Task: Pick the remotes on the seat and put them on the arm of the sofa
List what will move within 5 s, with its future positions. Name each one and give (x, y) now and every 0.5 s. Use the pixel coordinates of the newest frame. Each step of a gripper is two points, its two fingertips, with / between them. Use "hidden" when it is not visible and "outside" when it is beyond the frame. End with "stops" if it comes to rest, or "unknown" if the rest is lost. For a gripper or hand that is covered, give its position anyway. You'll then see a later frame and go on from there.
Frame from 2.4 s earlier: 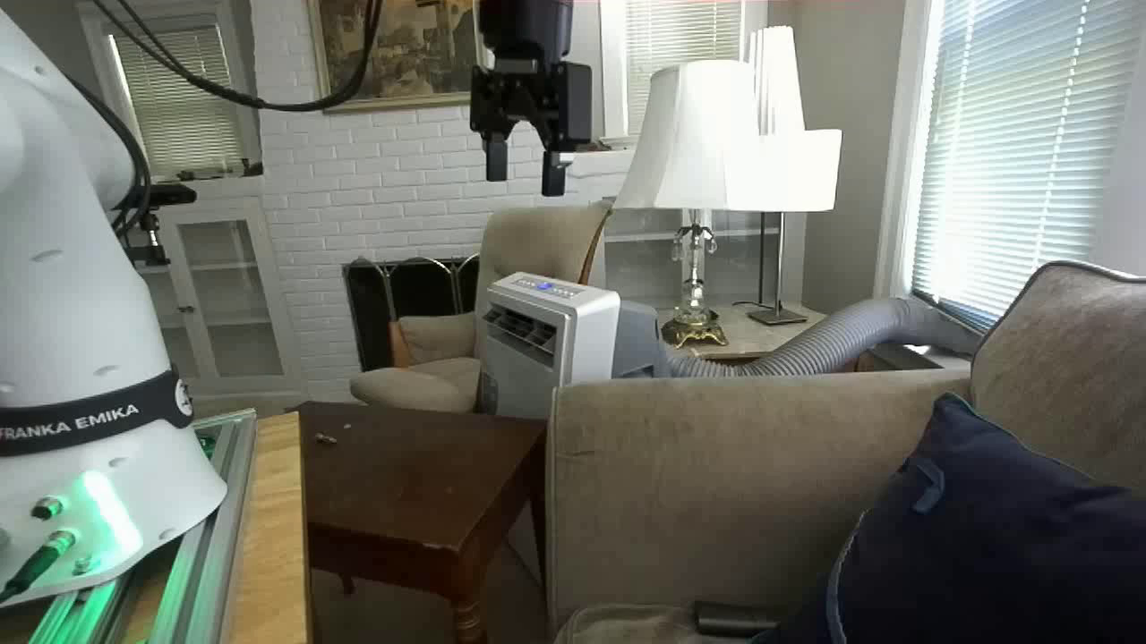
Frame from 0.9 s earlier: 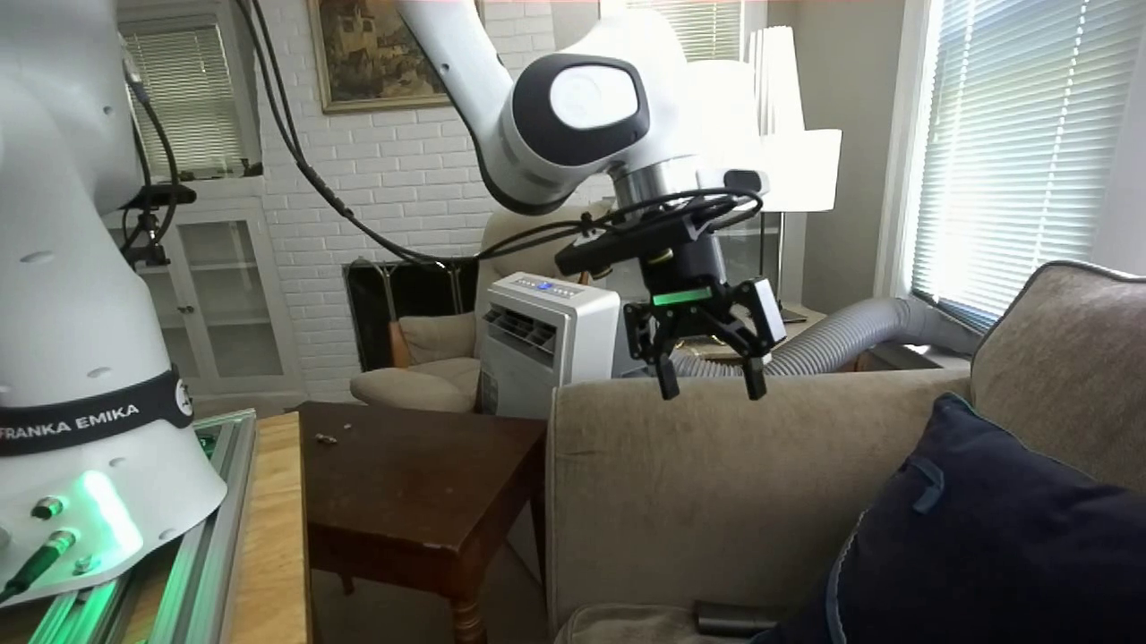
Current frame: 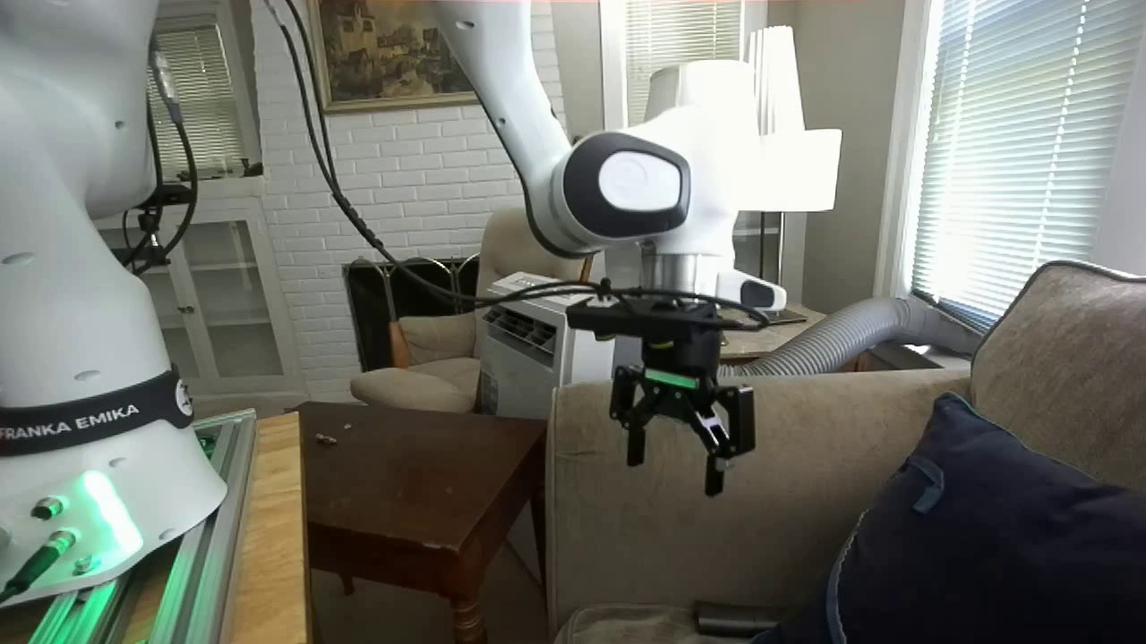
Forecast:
gripper: (714, 491)/(641, 466) (756, 571)/(675, 546) (765, 579)/(685, 555) (740, 602)/(661, 570) outside/(671, 620) outside outside outside outside outside outside

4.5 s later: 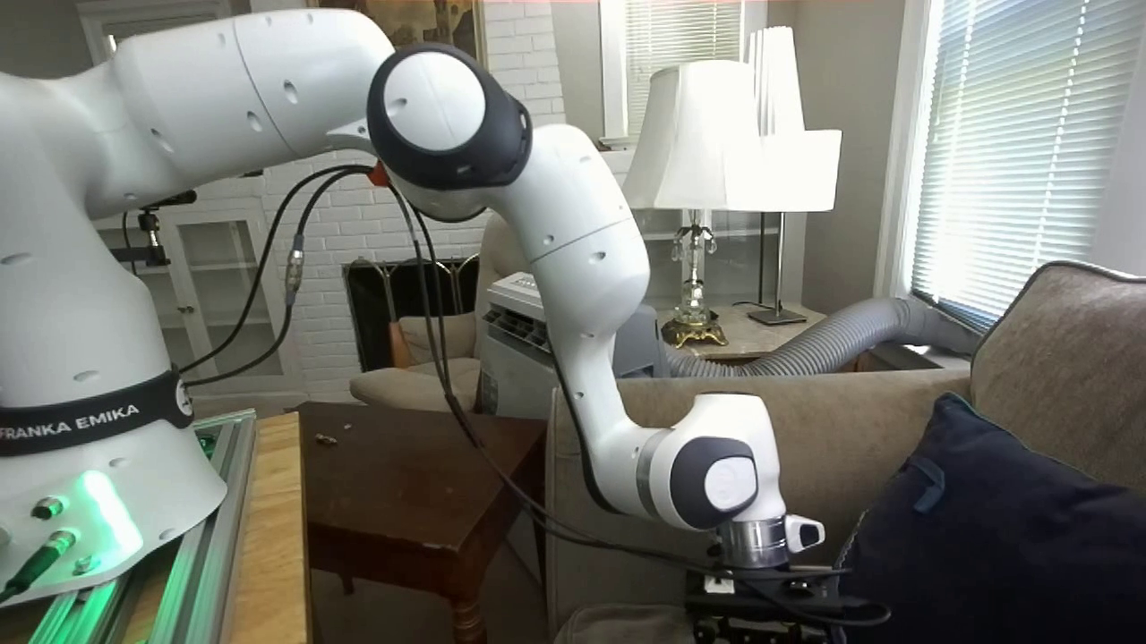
black remote control: hidden (771, 623) (707, 528) (654, 438) (631, 403) (618, 389) (613, 363) (608, 364) (607, 370) stops
gripper: outside (802, 637)/(751, 637) (723, 515)/(681, 521) (674, 418)/(637, 425) (650, 396)/(615, 401) (641, 388)/(607, 392) (631, 356)/(600, 361) (625, 357)/(596, 362) (624, 362)/(596, 366) (625, 370)/(597, 373) (627, 371)/(599, 375)

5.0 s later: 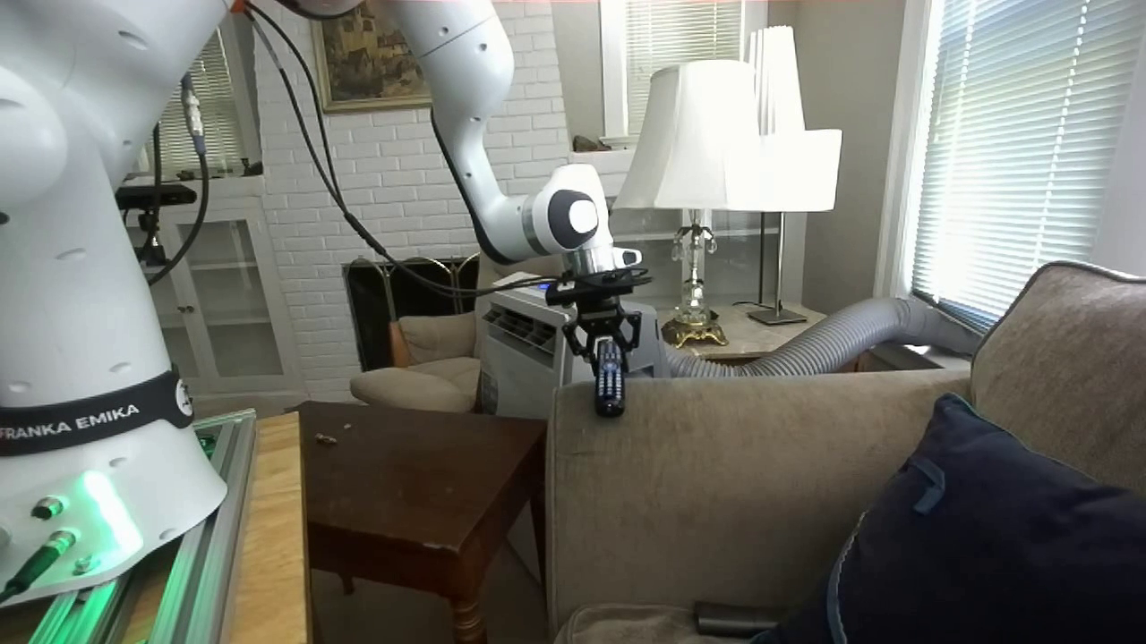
gripper: (627, 371)/(599, 375) (627, 370)/(600, 373) (628, 375)/(601, 379) (640, 367)/(594, 374) (645, 372)/(596, 377) (635, 390)/(578, 388) (706, 465)/(646, 461) (724, 544)/(655, 540) (721, 547)/(652, 545) (732, 626)/(653, 619) outside

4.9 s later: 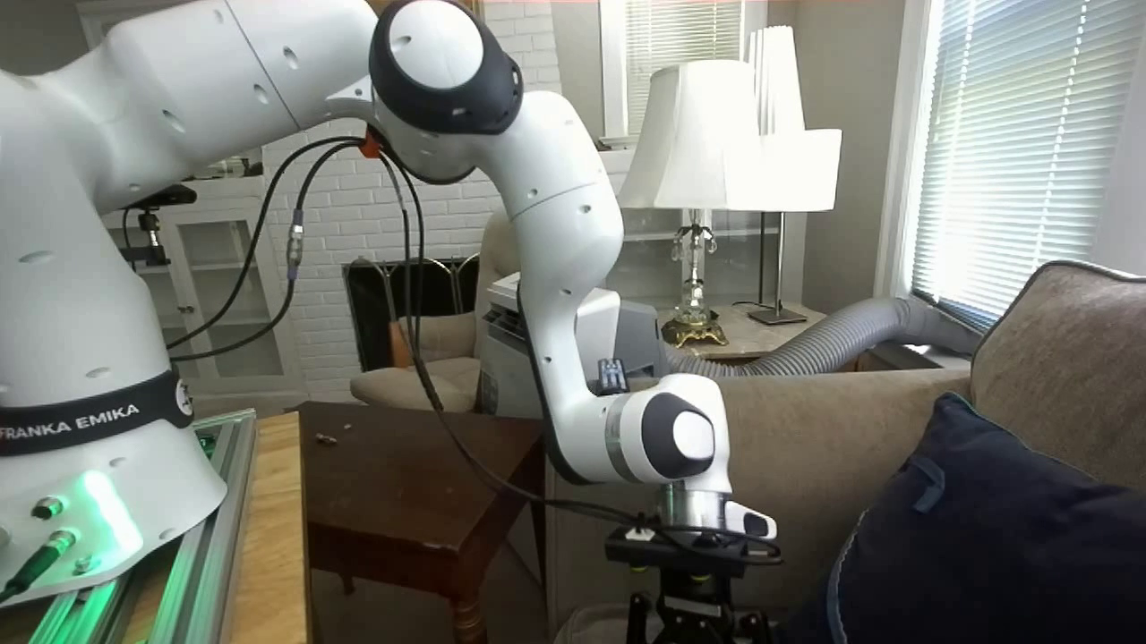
gripper: outside outside outside outside outside outside outside outside outside outside outside/(707, 636)

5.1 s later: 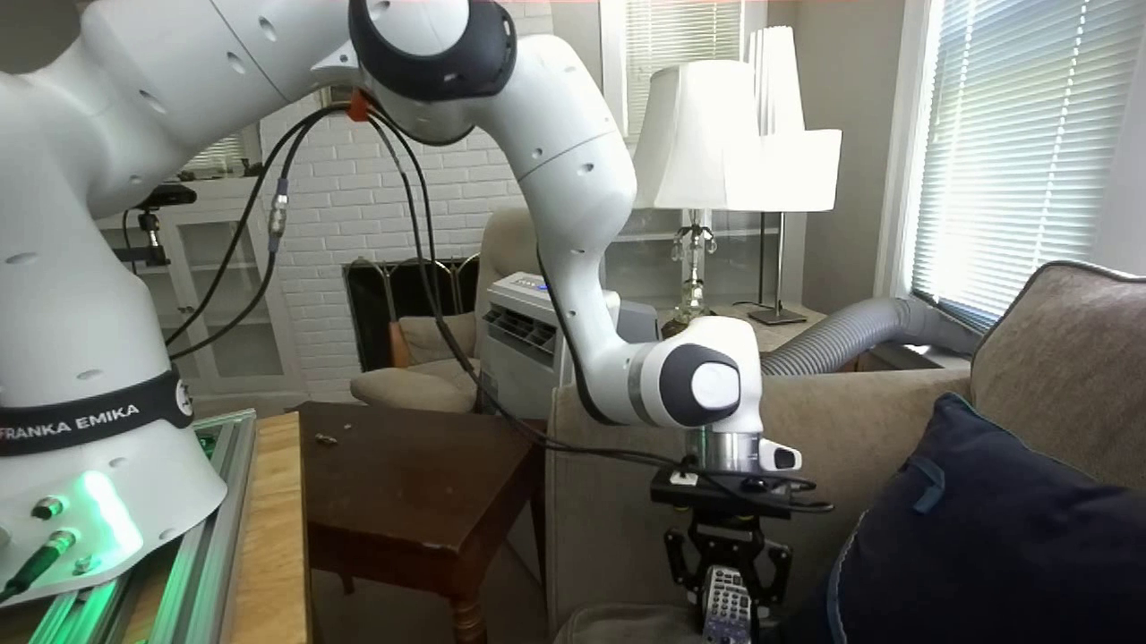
silver remote control: (727, 633) (724, 622) (722, 595) (721, 549) (713, 509) (702, 459) (693, 404) (678, 373) (664, 354) (665, 362) (666, 368)
gripper: (755, 637)/(707, 626) (746, 626)/(698, 616) (750, 580)/(706, 575) (749, 526)/(705, 525) (736, 489)/(694, 490) (722, 440)/(684, 445) (708, 389)/(674, 398) (691, 360)/(658, 370) (677, 340)/(646, 349) (678, 349)/(648, 357) (675, 356)/(647, 364)

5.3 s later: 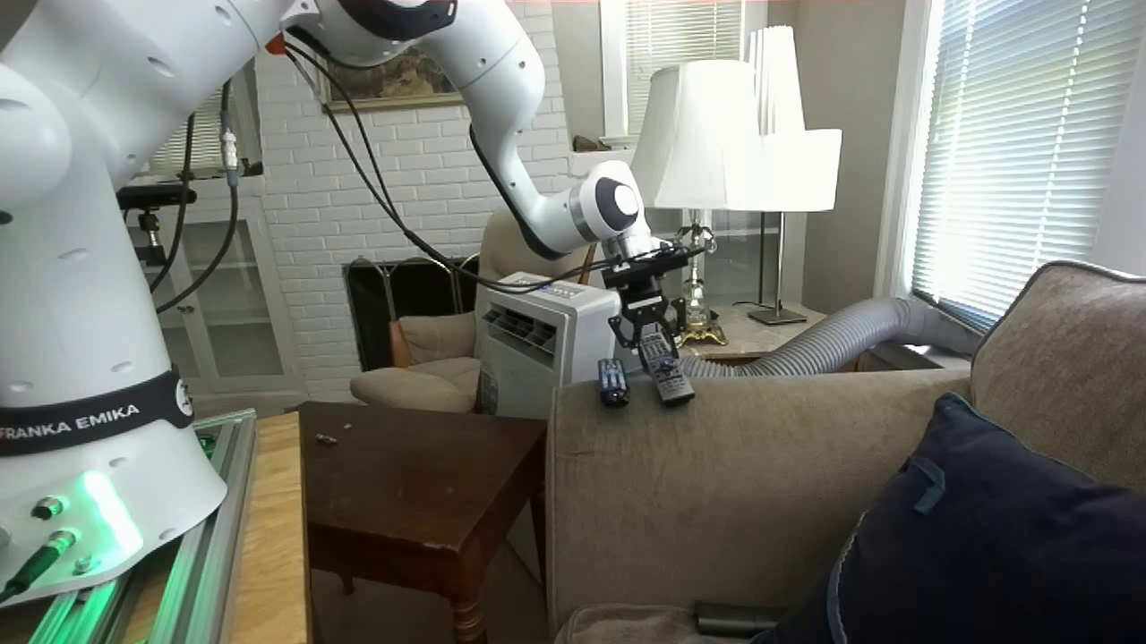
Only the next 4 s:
gripper: (676, 358)/(648, 366) (681, 360)/(653, 368) (685, 363)/(657, 371) (690, 365)/(658, 374) (698, 359)/(652, 373) (712, 361)/(661, 374) (707, 372)/(647, 376) (671, 393)/(607, 387) (629, 397)/(569, 378)

